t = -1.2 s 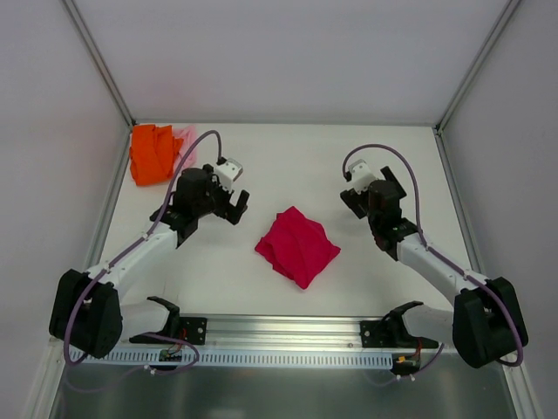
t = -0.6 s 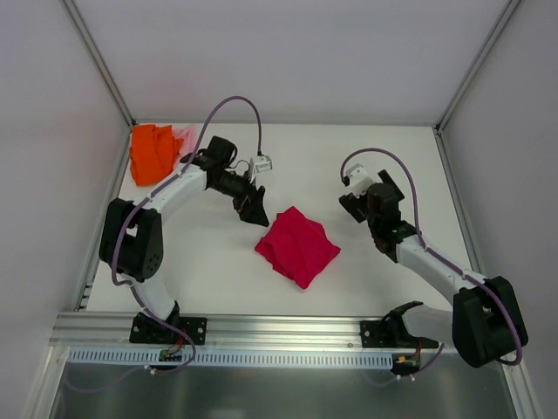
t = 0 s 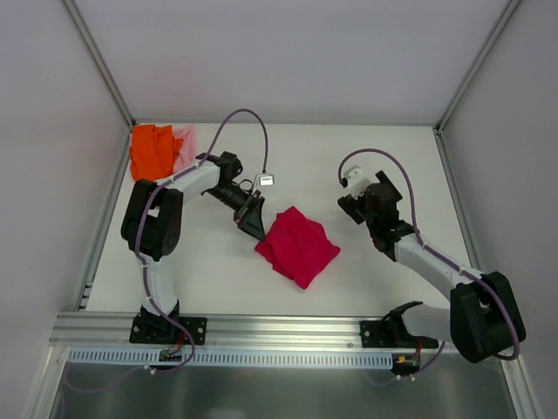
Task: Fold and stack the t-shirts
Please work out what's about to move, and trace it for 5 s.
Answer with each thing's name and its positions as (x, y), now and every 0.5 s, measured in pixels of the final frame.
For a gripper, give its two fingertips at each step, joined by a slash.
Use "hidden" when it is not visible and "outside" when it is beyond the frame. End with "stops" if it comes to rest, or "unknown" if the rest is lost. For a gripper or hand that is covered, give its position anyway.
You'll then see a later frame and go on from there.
crimson folded t-shirt: (297, 246) (297, 246) (297, 246) (297, 246) (295, 243) (286, 227) (265, 195) (226, 163) (203, 145) (190, 140) (175, 144)
robot's left gripper: (263, 231)/(267, 239) (264, 225)/(275, 233) (273, 240)/(280, 248) (274, 243)/(281, 248) (277, 246)/(277, 247) (270, 221)/(271, 222) (244, 192)/(246, 194) (215, 157)/(217, 158) (188, 146)/(190, 147) (175, 133)/(178, 134) (147, 135)/(150, 136)
robot's right gripper: (359, 203)/(384, 186) (358, 199)/(384, 182) (357, 199)/(384, 182) (359, 196)/(386, 179) (360, 197)/(387, 180) (358, 201)/(384, 183) (357, 204)/(382, 186) (355, 208)/(378, 189) (352, 211)/(374, 191) (348, 216)/(369, 195) (348, 217)/(368, 196)

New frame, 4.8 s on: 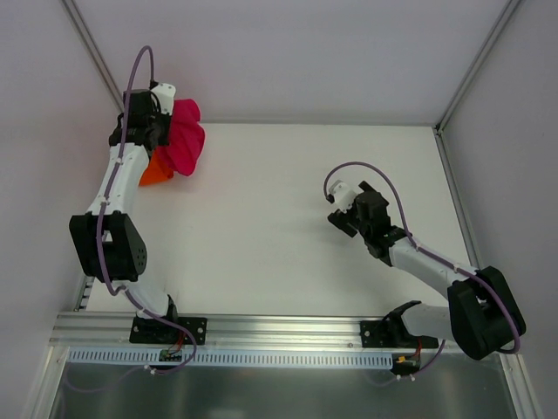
crimson folded t-shirt: (180, 138) (169, 152) (166, 153) (168, 154) (167, 152) (167, 154) (168, 156) (166, 155) stops
robot's left gripper: (160, 132)/(163, 133) (145, 148)/(148, 148) (131, 159)/(148, 159) (120, 156)/(150, 155) (117, 136)/(149, 137) (140, 142)/(168, 145) (146, 158)/(173, 160) (170, 138)/(198, 155) (223, 184)/(240, 204) (246, 213)/(259, 233) (240, 210)/(256, 230)
robot's right gripper: (348, 217)/(369, 196) (347, 217)/(368, 196) (347, 219)/(367, 198) (346, 223)/(365, 201) (345, 225)/(363, 203) stops

